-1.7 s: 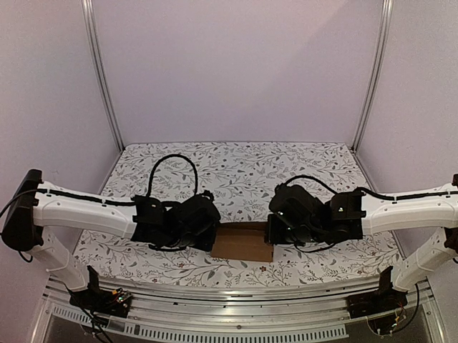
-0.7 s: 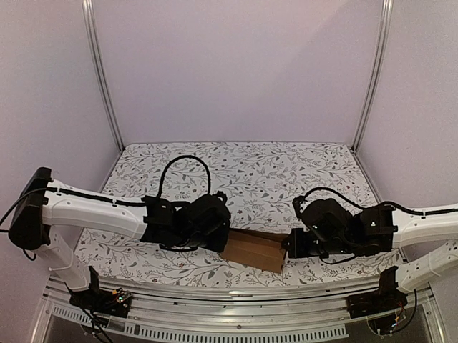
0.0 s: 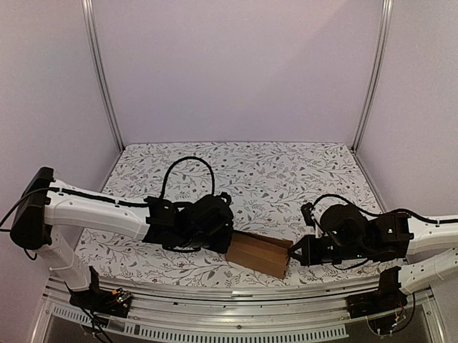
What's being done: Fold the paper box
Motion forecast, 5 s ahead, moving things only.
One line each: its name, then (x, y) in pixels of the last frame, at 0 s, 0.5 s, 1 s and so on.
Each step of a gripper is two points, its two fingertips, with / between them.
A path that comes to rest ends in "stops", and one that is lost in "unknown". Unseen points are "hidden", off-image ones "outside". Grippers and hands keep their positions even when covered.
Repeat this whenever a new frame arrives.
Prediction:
robot's right gripper: (289, 253)/(289, 253) (290, 257)/(290, 257) (292, 261)/(292, 261) (296, 264)/(297, 264) (294, 260)/(294, 260) (297, 261)/(297, 261) (298, 264)/(308, 264) (294, 234)/(304, 232) (282, 237)/(282, 237) (277, 252)/(277, 252) (281, 240)/(281, 240)

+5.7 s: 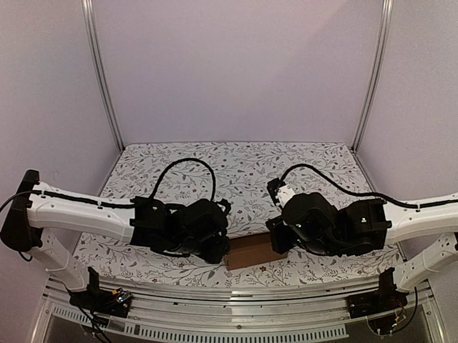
robot's left gripper: (213, 242)/(228, 249) (215, 229)/(230, 238) (227, 231)/(237, 236) (230, 239)/(233, 240) (232, 239)/(233, 239) (232, 239)/(233, 239) (233, 238)/(233, 239) (233, 238)/(233, 238) (233, 238)/(233, 238) (233, 238)/(233, 238) (220, 231)/(229, 237)
robot's right gripper: (267, 224)/(267, 223) (249, 230)/(249, 230) (248, 241)/(248, 241) (250, 239)/(250, 239) (270, 206)/(270, 206) (285, 237)/(285, 237) (295, 216)/(295, 216) (288, 236)/(288, 236) (282, 216)/(282, 216) (276, 235)/(276, 235) (268, 215)/(285, 207)

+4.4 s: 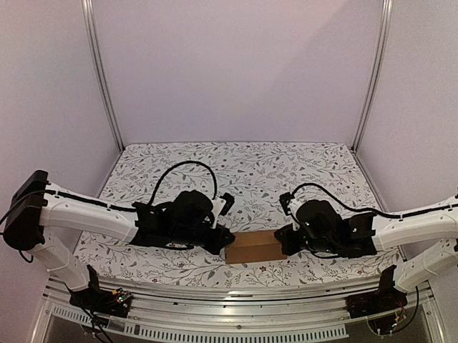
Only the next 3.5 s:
robot's left gripper: (233, 238)/(233, 238) (223, 234)/(230, 238) (201, 192)/(228, 205) (159, 153)/(186, 151) (124, 166)/(148, 159) (133, 192)/(152, 184) (120, 188)/(136, 181) (117, 187)/(135, 180)
robot's right gripper: (275, 235)/(275, 235) (268, 216)/(282, 209) (280, 196)/(311, 183) (324, 150)/(355, 151) (338, 175)/(363, 182) (328, 208)/(348, 215) (340, 198)/(361, 206) (341, 193)/(361, 201)

